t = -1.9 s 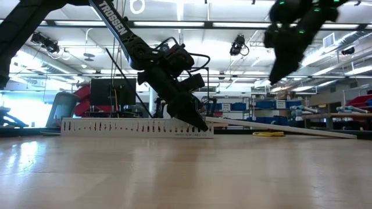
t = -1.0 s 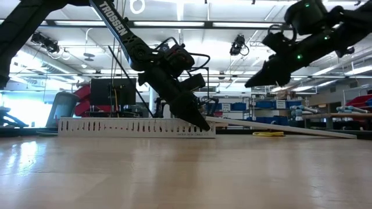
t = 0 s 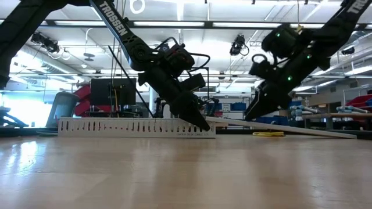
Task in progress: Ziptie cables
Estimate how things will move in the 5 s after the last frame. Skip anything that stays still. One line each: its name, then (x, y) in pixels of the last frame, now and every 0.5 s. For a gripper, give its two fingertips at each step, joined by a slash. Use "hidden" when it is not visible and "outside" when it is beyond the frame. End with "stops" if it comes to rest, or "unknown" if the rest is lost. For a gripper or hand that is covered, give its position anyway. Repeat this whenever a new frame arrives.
long white duct cover: (279, 128) (279, 128) (279, 128) (280, 128) (283, 128) (284, 128) (287, 129) (288, 129) (288, 129) (288, 129) (276, 128)
robot's left gripper: (207, 128)/(208, 130) (207, 128)/(208, 130) (207, 129)/(208, 130) (207, 129)/(208, 130) (206, 129)/(208, 130) (204, 131)/(206, 133) (197, 122)/(197, 123) (192, 126)/(191, 127) stops
robot's right gripper: (245, 117)/(244, 113) (241, 130)/(238, 126) (244, 126)/(243, 125) (244, 127)/(247, 127) (247, 130)/(251, 129) (249, 132)/(252, 130) (241, 118)/(244, 118) (239, 111)/(240, 112) (235, 112)/(234, 113) (229, 107)/(229, 107) (224, 119)/(224, 119)

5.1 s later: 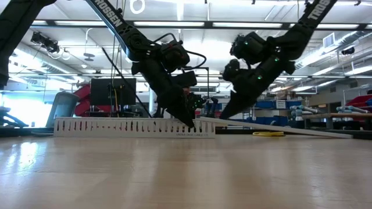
white slotted cable duct: (135, 128) (137, 128) (136, 128) (134, 128) (133, 128) (132, 128) (131, 128) (131, 128) (130, 128) (127, 128) (123, 128)
long white duct cover: (274, 128) (268, 127) (265, 125) (262, 124) (261, 123) (262, 123) (262, 123) (263, 123) (263, 124) (260, 124) (256, 124)
black zip tie: (130, 85) (131, 85) (132, 85) (133, 84) (133, 83) (134, 83) (134, 83) (133, 83) (131, 83) (133, 82) (136, 81)
bundle of cables: (115, 131) (117, 131) (115, 131) (113, 131) (111, 131) (110, 132) (109, 132) (109, 132) (108, 132) (104, 132) (98, 133)
robot's left gripper: (194, 125)/(194, 126) (195, 125)/(195, 125) (194, 125)/(195, 126) (193, 125)/(195, 126) (193, 125)/(196, 125) (195, 125)/(198, 124) (193, 125)/(196, 125) (193, 125)/(195, 125) (191, 117)/(192, 115) (184, 121)/(185, 118) (184, 122)/(185, 116)
robot's right gripper: (222, 120)/(222, 120) (213, 112)/(213, 112) (208, 118)/(208, 118) (212, 121)/(212, 121) stops

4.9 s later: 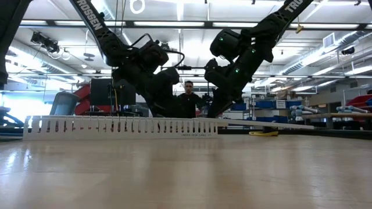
long white duct cover: (256, 124) (256, 124) (256, 124) (256, 124) (256, 124) (254, 123) (250, 122) (247, 121) (245, 121) (246, 121) (249, 121)
black zip tie: (136, 81) (136, 81) (137, 81) (136, 84) (136, 86) (138, 90) (141, 97) (144, 104) (145, 108) (141, 109) (129, 111)
robot's left gripper: (183, 122)/(185, 116) (184, 119)/(186, 116) (173, 95)/(174, 90) (174, 110)/(176, 108) (176, 110)/(180, 108) (178, 128)/(184, 128) (178, 129)/(182, 129) (178, 128)/(183, 128) (177, 129)/(182, 130) (176, 127)/(180, 130) (157, 119)/(160, 119)
robot's right gripper: (213, 122)/(213, 122) (213, 122)/(213, 122) (213, 122)/(213, 122) (212, 122)/(212, 122) (212, 122)/(212, 122) (212, 121)/(212, 121) (211, 121)/(211, 121) (194, 128)/(194, 128) (188, 122)/(188, 122) stops

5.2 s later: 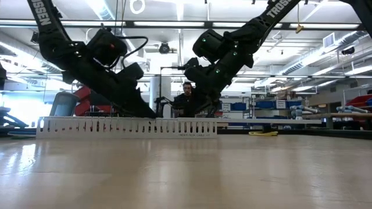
long white duct cover: (250, 121) (246, 121) (246, 121) (247, 121) (242, 120) (243, 120) (243, 118) (237, 119) (229, 120) (225, 120) (224, 120)
black zip tie: (123, 113) (123, 115) (123, 115) (123, 114) (123, 114) (124, 114) (127, 112) (127, 112) (124, 113) (112, 115) (103, 117)
robot's left gripper: (153, 118)/(156, 117) (153, 123)/(155, 122) (161, 130)/(165, 131) (162, 129)/(165, 130) (163, 128)/(165, 129) (163, 127)/(166, 128) (164, 127)/(166, 129) (165, 124)/(169, 125) (163, 119)/(166, 120) (138, 133)/(141, 132) (133, 135)/(136, 136)
robot's right gripper: (189, 122)/(189, 122) (188, 122)/(188, 122) (188, 122)/(188, 122) (188, 122)/(188, 122) (169, 129)/(169, 129) (165, 89)/(165, 89) (174, 121)/(174, 121) (167, 90)/(167, 90) (171, 94)/(171, 94) (174, 96)/(174, 96) (178, 101)/(178, 101)

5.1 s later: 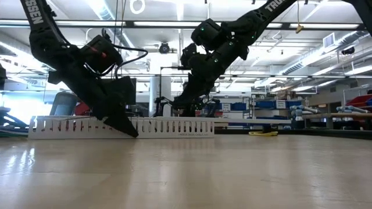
white slotted cable duct: (123, 128) (130, 128) (138, 127) (143, 127) stops
long white duct cover: (224, 120) (226, 121) (233, 120) (237, 120) (238, 120) (233, 120) (227, 120) stops
black zip tie: (101, 117) (111, 117) (119, 117) (122, 115) (122, 113) (122, 113) (122, 113) (122, 114) (121, 114) stops
bundle of cables: (100, 131) (108, 131) (118, 131) (123, 131) stops
robot's left gripper: (135, 134)/(137, 135) (142, 131)/(144, 133) (151, 131)/(154, 134) (154, 128)/(158, 130) (157, 125)/(160, 126) (157, 125)/(160, 126) (157, 125)/(160, 126) (156, 126)/(159, 128) (145, 118)/(147, 119) (141, 124)/(143, 124) (141, 129)/(142, 129)
robot's right gripper: (178, 101)/(178, 101) (181, 118)/(181, 118) (162, 97)/(162, 97) (168, 100)/(168, 100) (179, 111)/(179, 111) (180, 120)/(180, 120) (159, 100)/(159, 100) (162, 102)/(162, 102) (166, 106)/(166, 106) (166, 107)/(166, 107) (176, 115)/(176, 115)

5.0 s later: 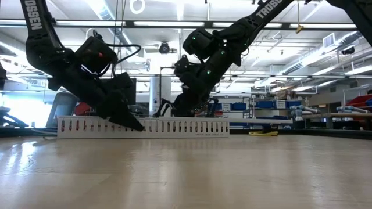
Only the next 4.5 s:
long white duct cover: (226, 120) (224, 120) (223, 120) (214, 118) (212, 120) (211, 120) (210, 120) (210, 120) (208, 118) (206, 119)
black zip tie: (119, 116) (120, 116) (120, 114) (122, 111) (123, 113) (120, 114) (118, 114) (117, 114) (115, 120) (114, 124)
robot's left gripper: (141, 129)/(142, 129) (142, 127)/(143, 128) (143, 126)/(145, 126) (146, 122)/(149, 122) (146, 123)/(148, 123) (142, 116)/(143, 113) (118, 114)/(119, 106) (113, 119)/(114, 115) (110, 124)/(112, 127) (112, 122)/(113, 126)
robot's right gripper: (176, 115)/(176, 115) (159, 114)/(159, 114) (187, 100)/(187, 100) (157, 95)/(157, 95) (169, 78)/(169, 78) (172, 84)/(172, 84) (182, 98)/(182, 98) stops

